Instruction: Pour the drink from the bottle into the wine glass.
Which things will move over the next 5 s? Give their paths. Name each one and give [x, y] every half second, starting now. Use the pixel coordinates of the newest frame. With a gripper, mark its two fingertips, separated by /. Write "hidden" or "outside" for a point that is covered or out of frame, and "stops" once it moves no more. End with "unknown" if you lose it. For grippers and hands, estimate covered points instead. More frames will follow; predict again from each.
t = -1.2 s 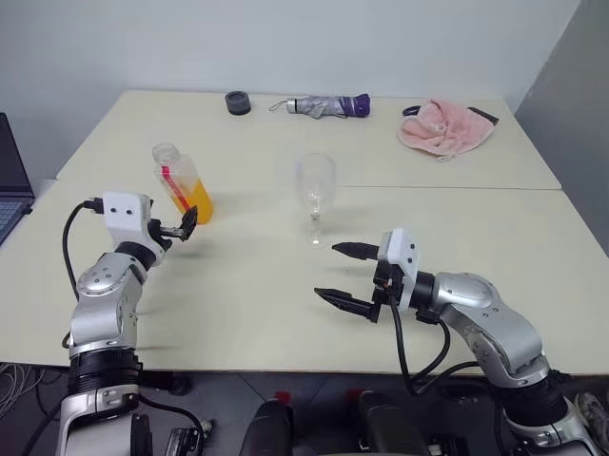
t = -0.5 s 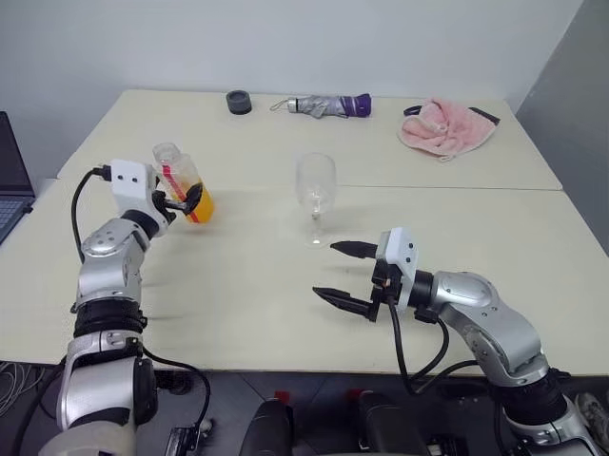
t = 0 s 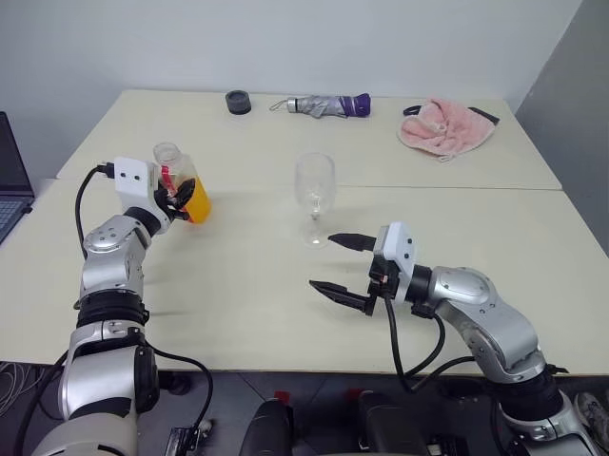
clear plastic bottle of orange drink: [184, 185] [189, 183] [217, 167] [269, 125] [274, 122] [278, 119] [281, 118] [285, 116] [285, 111] [285, 105] [282, 102]
left gripper: [161, 175]/[194, 178] [166, 173]/[200, 176] [196, 157]/[230, 163] [261, 111]/[286, 136] [274, 107]/[284, 136] [286, 104]/[281, 136] [292, 104]/[284, 136] [298, 103]/[287, 134] [297, 98]/[286, 129] [294, 90]/[285, 123] [292, 87]/[283, 120]
right gripper: [327, 237]/[309, 281] [333, 213]/[307, 252] [340, 210]/[312, 248] [352, 201]/[322, 237] [370, 200]/[339, 236] [388, 199]/[356, 234] [394, 206]/[367, 245] [391, 198]/[371, 238] [389, 195]/[368, 236] [386, 197]/[365, 238] [398, 192]/[375, 231]

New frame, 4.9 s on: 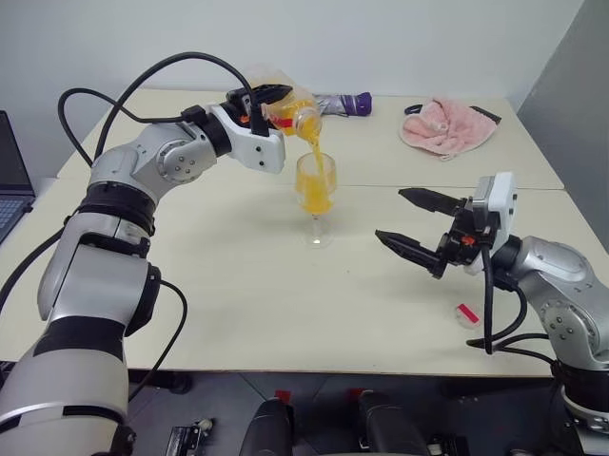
clear plastic bottle of orange drink: [283, 102] [281, 102] [279, 100] [281, 100] [283, 101] [288, 117] [231, 136] [198, 182] [186, 199] stops
left gripper: [292, 87]/[284, 120] [291, 87]/[283, 120] [289, 85]/[281, 118] [292, 85]/[283, 118] [293, 85]/[285, 119] [295, 97]/[292, 129] [218, 128]/[243, 138] [176, 174]/[210, 178] [164, 191]/[198, 193] [162, 203]/[205, 208] [156, 213]/[200, 220]
right gripper: [398, 192]/[375, 231] [399, 192]/[376, 232] [400, 191]/[376, 231] [396, 193]/[373, 233] [394, 195]/[372, 235] [383, 202]/[360, 242] [353, 199]/[332, 244] [328, 224]/[314, 273] [315, 223]/[301, 273] [313, 219]/[298, 269] [353, 216]/[328, 255]

